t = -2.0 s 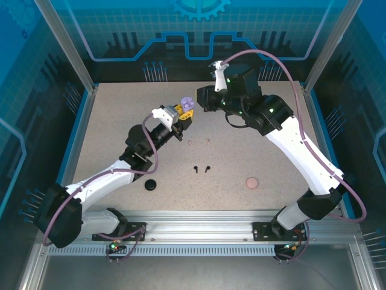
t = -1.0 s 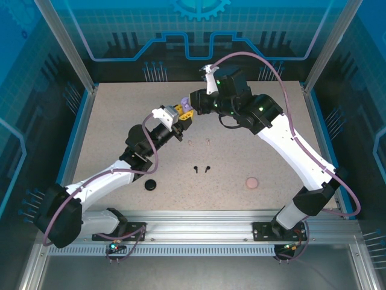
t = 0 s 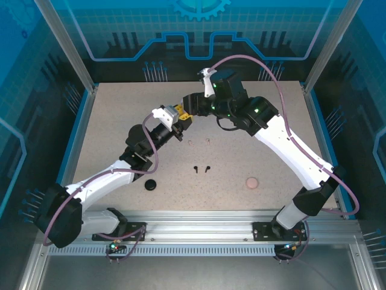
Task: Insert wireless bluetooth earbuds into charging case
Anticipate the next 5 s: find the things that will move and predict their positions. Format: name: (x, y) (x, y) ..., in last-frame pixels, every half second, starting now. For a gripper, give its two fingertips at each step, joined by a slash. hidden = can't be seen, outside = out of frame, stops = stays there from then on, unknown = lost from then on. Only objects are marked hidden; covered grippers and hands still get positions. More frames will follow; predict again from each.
purple charging case: (188, 105) (189, 106) (200, 112) (203, 113) (202, 113) (179, 111) hidden hidden (174, 129) stops
robot's left gripper: (188, 106)/(192, 109) (189, 107)/(193, 110) (200, 113)/(203, 117) (203, 114)/(206, 117) (202, 112)/(205, 115) (179, 113)/(182, 113) (179, 123)/(182, 122) (176, 130)/(181, 126) (165, 131)/(174, 125) (151, 117)/(166, 108) (128, 116)/(143, 104)
robot's right gripper: (187, 99)/(201, 98) (208, 76)/(219, 78) (197, 89)/(200, 89) (204, 100)/(206, 100) (206, 100)/(213, 101) (233, 113)/(246, 118) (236, 135)/(248, 140) (237, 137)/(250, 143) (242, 146)/(259, 153) (228, 156)/(246, 160) (177, 166)/(196, 165)

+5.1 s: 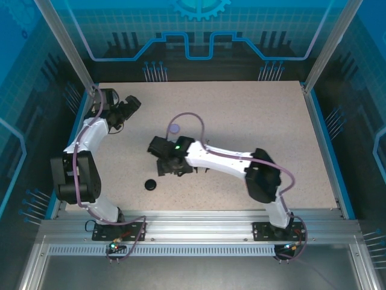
black charging case: (150, 185) (150, 185) (150, 185) (158, 181) (177, 170) (209, 147) (210, 140) (199, 140) (194, 140) stops
robot's left gripper: (123, 118)/(137, 104) (112, 122)/(124, 107) (111, 122)/(122, 105) (114, 121)/(125, 105) (131, 124)/(141, 110) (152, 136)/(162, 125) (179, 148)/(190, 143) (188, 147)/(196, 144) (188, 142)/(195, 140) (189, 141)/(195, 139) (190, 137)/(193, 136)
robot's right gripper: (165, 168)/(184, 167) (146, 178)/(163, 177) (146, 182)/(159, 181) (154, 182)/(164, 181) (171, 167)/(181, 166) (210, 142)/(219, 145) (208, 135)/(215, 140) (197, 134)/(204, 140) (192, 135)/(199, 141) (192, 135)/(199, 141) (190, 132)/(197, 139)

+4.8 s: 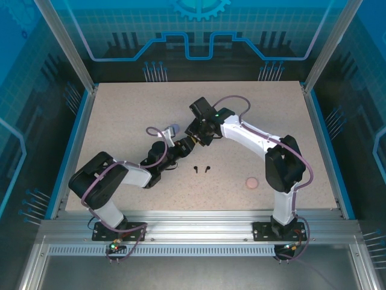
black charging case: (192, 139) (191, 138) (188, 133) (194, 131) (199, 132) stops
robot's left gripper: (190, 139)/(194, 137) (190, 137)/(192, 135) (188, 137)/(190, 136) (193, 130)/(195, 129) (199, 133)/(200, 133) stops
robot's right gripper: (191, 133)/(198, 139) (190, 131)/(196, 138) (205, 114)/(217, 126) (216, 130)/(228, 135) (208, 134)/(218, 135) (206, 133)/(215, 134) (208, 133)/(217, 135) (213, 136)/(222, 138) (205, 132)/(213, 133) (204, 133)/(210, 134) (203, 133)/(206, 133)

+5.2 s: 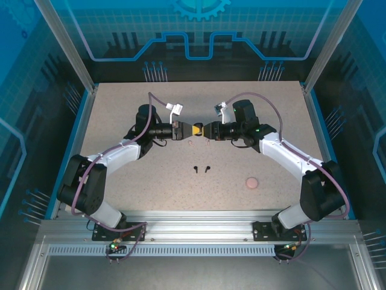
black charging case: (198, 129) (198, 126) (200, 117) (206, 113) (208, 116) (204, 114) (200, 113) (200, 113) (200, 114) (199, 116) (198, 121)
robot's left gripper: (199, 129)/(200, 129) (198, 127)/(199, 128) (190, 122)/(198, 124) (175, 106)/(188, 110) (188, 107)/(196, 112) (196, 112)/(199, 114) (197, 114)/(199, 116) (198, 117)/(200, 118) (200, 119)/(201, 120) (200, 119)/(201, 120) (198, 126)/(199, 126)
robot's right gripper: (202, 130)/(205, 131) (203, 129)/(203, 129) (206, 117)/(206, 117) (214, 113)/(214, 113) (216, 115)/(216, 114) (211, 112)/(212, 112) (206, 111)/(206, 111) (205, 112)/(205, 112) (205, 112)/(205, 112) (205, 112)/(207, 111) (217, 102)/(227, 97)

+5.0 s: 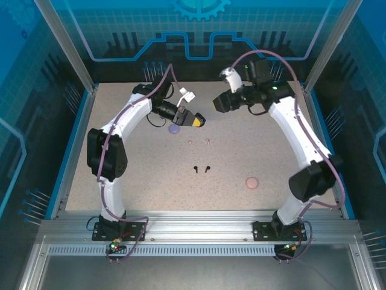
black charging case: (199, 120) (188, 128) (174, 122) (165, 113) (161, 110) (160, 109) (158, 108) (158, 108) (159, 109) (161, 109) (170, 111)
black earbud: (196, 169) (196, 169) (196, 169) (196, 169) (196, 169) (196, 169) (196, 169) (196, 169) (196, 166) (197, 160) hidden
robot's left gripper: (199, 125)/(200, 126) (189, 131)/(191, 133) (173, 123)/(176, 125) (168, 115)/(172, 117) (161, 109)/(165, 112) (160, 109)/(164, 111) (160, 108)/(164, 111) (160, 109)/(164, 111) (161, 109)/(165, 112) (162, 110)/(166, 112) (170, 112)/(173, 115)
robot's right gripper: (215, 102)/(224, 98) (226, 117)/(238, 117) (210, 145)/(223, 145) (196, 151)/(208, 150) (195, 162)/(205, 160) (193, 167)/(201, 166) (194, 167)/(201, 166) (194, 167)/(200, 166) (195, 166)/(198, 166) (200, 143)/(203, 143) (204, 95)/(207, 95)

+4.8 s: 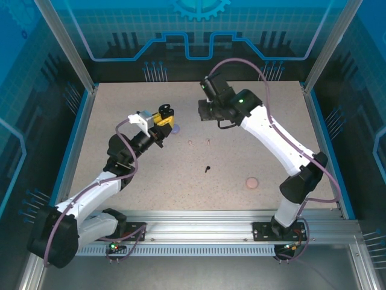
black charging case: (166, 112) (178, 109) (184, 108) stops
robot's left gripper: (168, 113)/(171, 115) (179, 109)/(182, 112) (186, 110)/(189, 114) stops
robot's right gripper: (205, 108)/(209, 109) (192, 89)/(195, 88) (185, 96)/(188, 94) (186, 103)/(189, 101) (185, 104)/(187, 103) (186, 106)/(187, 105) (185, 101)/(187, 100) (185, 101)/(186, 100) (187, 104)/(188, 103) (183, 109)/(190, 105) (208, 87)/(223, 86)

